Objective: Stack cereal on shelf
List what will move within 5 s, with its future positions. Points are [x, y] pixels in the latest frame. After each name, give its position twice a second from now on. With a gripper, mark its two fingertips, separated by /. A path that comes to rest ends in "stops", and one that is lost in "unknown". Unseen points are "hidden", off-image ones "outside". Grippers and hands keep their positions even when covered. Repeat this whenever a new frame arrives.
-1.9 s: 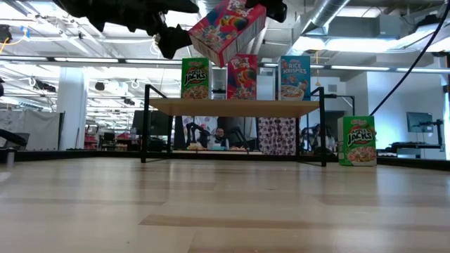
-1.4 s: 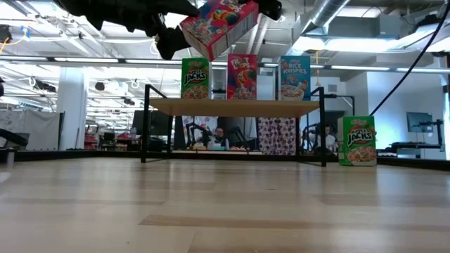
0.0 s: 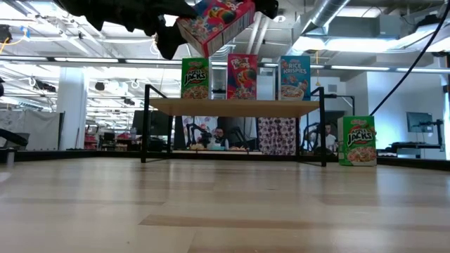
red Froot Loops cereal box: [216, 21] [200, 127] [172, 155] [168, 159] [168, 159] [168, 159] [168, 159] [179, 159] [200, 160] [215, 161] [220, 161]
robot's left gripper: [201, 35]/[196, 15] [201, 34]/[197, 16] [197, 34]/[193, 19] [175, 49]/[168, 31] [166, 67]/[159, 52] [163, 103]/[157, 89] [141, 134]/[137, 123] [140, 154]/[137, 145] [158, 161]/[156, 148] [179, 140]/[177, 122] [183, 139]/[181, 128]
robot's right gripper: [235, 4]/[237, 18] [235, 4]/[237, 23] [235, 1]/[237, 21] [244, 2]/[244, 24] [256, 10]/[253, 36] [240, 15]/[238, 46] [214, 94]/[221, 115] [206, 110]/[220, 130] [232, 126]/[248, 140] [244, 128]/[253, 140] [249, 134]/[246, 134]

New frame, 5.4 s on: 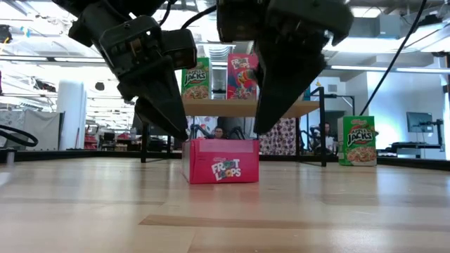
red Froot Loops cereal box: [220, 160] [220, 160] [219, 160] [219, 160] [219, 160] [219, 160] [217, 160] [207, 154] [187, 143] [181, 131] [174, 126]
robot's left gripper: [185, 138]/[184, 129] [193, 110]/[191, 96] [191, 122]/[195, 116] [186, 127]/[190, 122] [189, 128]/[192, 122] [188, 146]/[192, 143] [190, 145]/[194, 141] [189, 146]/[193, 142] [181, 168]/[184, 165] stops
robot's right gripper: [253, 140]/[251, 139] [261, 155]/[267, 155] [243, 148]/[253, 151] [244, 146]/[265, 157] [216, 129]/[250, 151] [208, 132]/[244, 154] [204, 159]/[242, 176] [195, 154]/[232, 169] [176, 124]/[212, 144] [169, 98]/[203, 119] [164, 92]/[196, 112]

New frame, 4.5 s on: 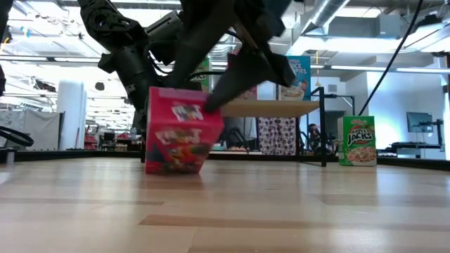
red Froot Loops cereal box: [181, 131] [174, 126] [169, 122] [163, 121] [158, 121] [153, 122] [149, 124] [145, 123] [141, 125] [165, 152] [172, 158]
robot's left gripper: [182, 169]/[186, 166] [181, 166]/[185, 163] [179, 165]/[182, 162] [180, 164]/[183, 159] [180, 163]/[182, 157] [175, 142]/[178, 138] [161, 145]/[162, 143] [152, 131]/[155, 127] [137, 137]/[140, 134] [133, 140]/[136, 138] [132, 123]/[134, 116]
robot's right gripper: [169, 98]/[203, 119] [164, 92]/[196, 112] [163, 89]/[193, 107] [155, 73]/[184, 92] [156, 78]/[185, 96] [153, 78]/[181, 96] [148, 75]/[175, 94] [142, 70]/[170, 90] [140, 67]/[168, 89] [142, 69]/[169, 90] [207, 112]/[228, 120]

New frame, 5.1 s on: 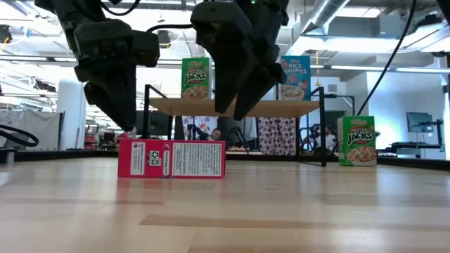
red Froot Loops cereal box: [172, 158] [172, 158] [173, 158] [176, 158] [173, 152] [166, 141] [148, 124] stops
robot's left gripper: [130, 128]/[132, 122] [133, 137]/[136, 131] [131, 146]/[134, 142] [123, 149]/[126, 147] [117, 152]/[121, 150] [109, 154]/[113, 152] [101, 157]/[104, 156] [99, 149]/[101, 147] [101, 110]/[105, 104] [119, 71]/[125, 60] [123, 53]/[127, 41]
robot's right gripper: [213, 117]/[233, 124] [208, 128]/[229, 135] [226, 136]/[242, 138] [233, 138]/[249, 140] [231, 138]/[249, 140] [232, 138]/[249, 140] [222, 135]/[240, 139] [221, 130]/[235, 136] [227, 108]/[238, 118] [217, 54]/[217, 69] [218, 57]/[206, 63]

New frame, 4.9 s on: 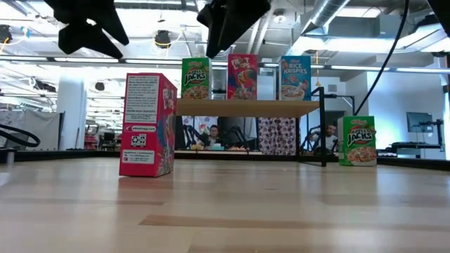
red Froot Loops cereal box: [148, 124] [148, 124] [148, 124] [148, 124] [148, 124] [148, 124] [148, 124] [148, 124] [148, 124] [151, 124] [166, 124]
robot's left gripper: [124, 55]/[128, 43] [122, 52]/[128, 39] [122, 52]/[128, 39] [123, 52]/[128, 39] [123, 52]/[128, 39] [128, 42]/[135, 23] [128, 40]/[135, 17] [110, 99]/[122, 88] [117, 121]/[130, 113] [128, 133]/[140, 125] [146, 138]/[156, 129]
robot's right gripper: [219, 54]/[207, 62] [215, 63]/[194, 58] [185, 37]/[159, 23] [167, 33]/[146, 17] [168, 23]/[144, 11] [183, 57]/[162, 48] [180, 52]/[157, 41] [186, 58]/[163, 48] [201, 66]/[177, 59] [235, 77]/[206, 71] [253, 79]/[223, 76]

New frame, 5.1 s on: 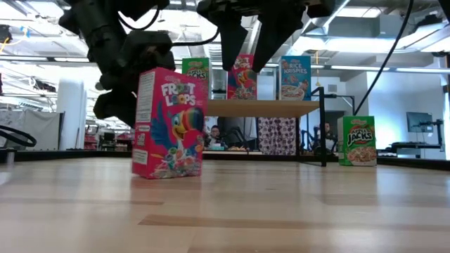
red Froot Loops cereal box: [169, 124] [172, 124] [174, 124] [174, 124] [171, 123] [169, 123] [169, 124] [169, 124] [174, 123] [180, 123] [184, 123]
robot's left gripper: [151, 136]/[161, 126] [152, 131]/[160, 120] [133, 104]/[140, 93] [133, 67]/[138, 53] [128, 71]/[134, 57] [128, 72]/[134, 59] stops
robot's right gripper: [253, 79]/[223, 76] [241, 75]/[214, 73] [210, 63]/[189, 59] [190, 49]/[175, 54] [190, 74]/[175, 81] [186, 81]/[172, 87] [185, 68]/[172, 75] [185, 75]/[173, 82] [189, 96]/[176, 100] [189, 94]/[179, 98] [201, 72]/[191, 79]

